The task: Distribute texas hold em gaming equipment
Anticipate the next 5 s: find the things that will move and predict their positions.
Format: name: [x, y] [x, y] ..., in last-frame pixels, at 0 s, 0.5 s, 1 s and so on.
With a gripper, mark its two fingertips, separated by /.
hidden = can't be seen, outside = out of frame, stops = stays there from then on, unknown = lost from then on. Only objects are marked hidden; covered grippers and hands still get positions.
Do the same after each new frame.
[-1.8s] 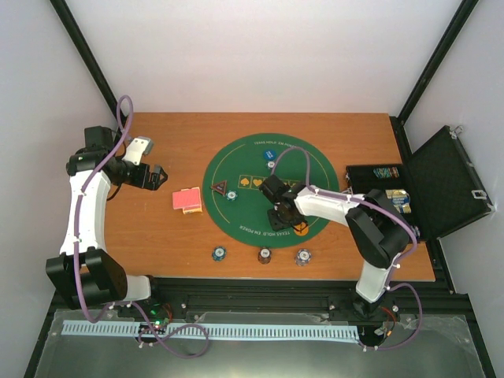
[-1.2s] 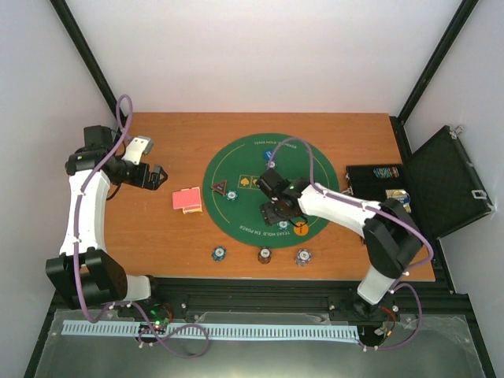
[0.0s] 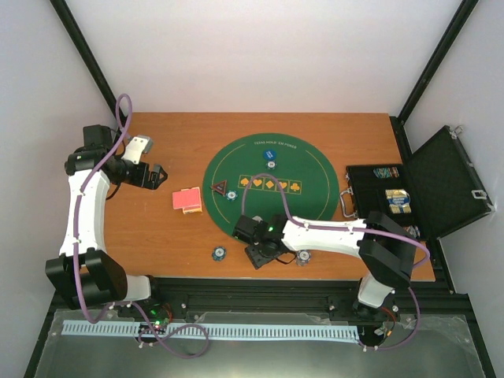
robot's right gripper: [255, 258]/[273, 247] [258, 256]/[272, 248] [259, 255]/[270, 248] [253, 243]/[264, 237] [245, 195]/[256, 191] [236, 185]/[246, 181] [231, 186]/[242, 182] [232, 179]/[247, 174] [250, 237]/[271, 226] [252, 251]/[274, 242] [254, 255]/[272, 247]

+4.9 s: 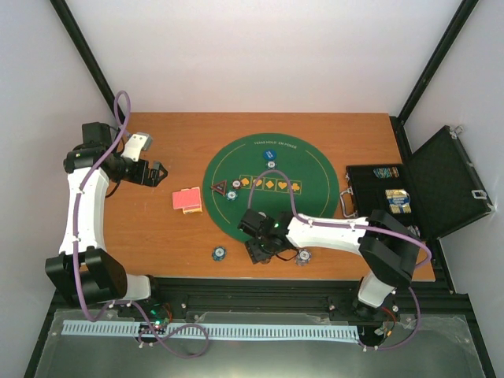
robot's right gripper: [252, 254]/[271, 245] [257, 255]/[270, 249] [258, 254]/[269, 249] [257, 212]/[269, 208] [278, 161]/[289, 160] [280, 164]/[290, 163] [278, 161]/[288, 160] [276, 159]/[292, 158] [261, 187]/[283, 181] [254, 253]/[278, 242] [254, 259]/[274, 250]

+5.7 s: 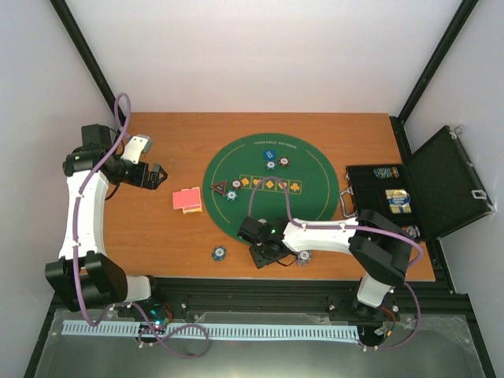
robot's left gripper: [140, 170]/[166, 176] [140, 170]/[166, 176] [140, 170]/[166, 176] [140, 170]/[166, 176] [142, 173]/[167, 180] [148, 177]/[169, 189] [152, 178]/[169, 194] [153, 179]/[170, 194] stops
robot's right gripper: [257, 259]/[272, 253] [258, 259]/[271, 252] [259, 258]/[270, 253] [262, 240]/[274, 235] [293, 209]/[305, 207] [293, 209]/[304, 208] [293, 209]/[304, 208] [293, 211]/[304, 210] [289, 210]/[310, 207] [288, 215]/[316, 212] [288, 250]/[316, 246]

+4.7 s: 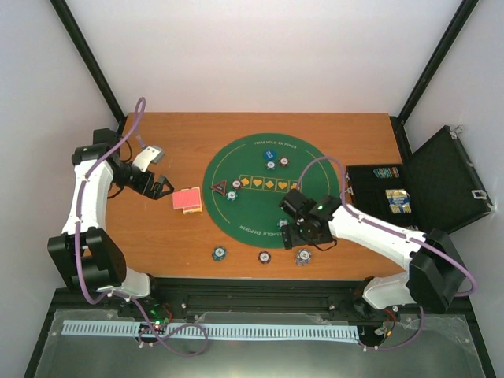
robot's right gripper: [288, 241]/[316, 237] [292, 254]/[316, 251] [294, 255]/[311, 254] [295, 256]/[311, 254] [298, 255]/[310, 253] [286, 240]/[298, 238] [241, 220]/[253, 216] [217, 213]/[227, 209] [220, 215]/[230, 211] [218, 216]/[232, 210] [232, 219]/[249, 212]

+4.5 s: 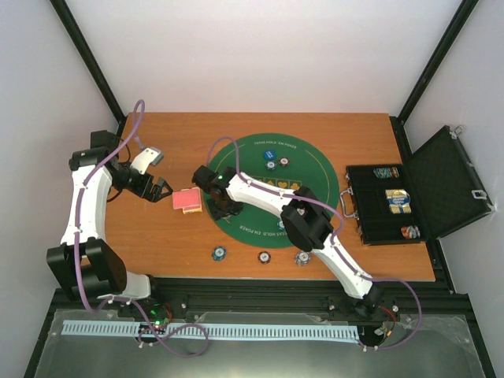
white-purple poker chips: [303, 257] [303, 257] [303, 257] [303, 257] hidden hidden hidden hidden [298, 156] stops
robot's right gripper: [219, 216]/[232, 210] [237, 221]/[254, 214] [283, 252]/[306, 247] [292, 256]/[313, 252] [294, 257]/[310, 255] [297, 255]/[309, 253] [293, 211]/[306, 210] [292, 159]/[303, 160] [294, 154]/[304, 154] [292, 156]/[303, 156] [292, 152]/[310, 154]

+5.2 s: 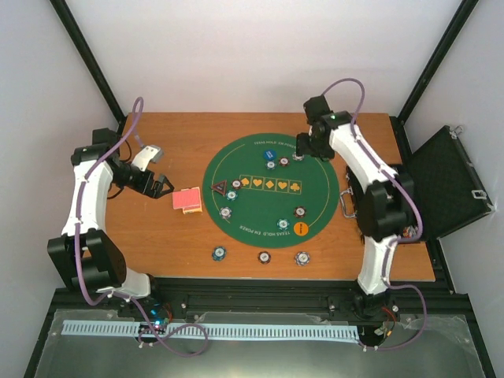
white-purple poker chips: [302, 258] [302, 258] hidden hidden hidden hidden hidden [313, 202] stops
robot's left gripper: [152, 180]/[172, 189] [151, 179]/[172, 188] [151, 179]/[172, 189] [151, 179]/[172, 189] [151, 179]/[172, 189] [151, 179]/[172, 189] [152, 181]/[172, 191] [153, 185]/[172, 197] [154, 189]/[170, 205] [164, 190]/[172, 214] [173, 184]/[177, 209]
robot's right gripper: [299, 153]/[319, 154] [293, 239]/[317, 236] [290, 261]/[312, 258] [292, 262]/[308, 260] [297, 261]/[309, 259] [297, 237]/[309, 236] [309, 212]/[321, 212] [307, 203]/[318, 204] [304, 195]/[324, 196] [285, 184]/[310, 184] [273, 186]/[298, 186]

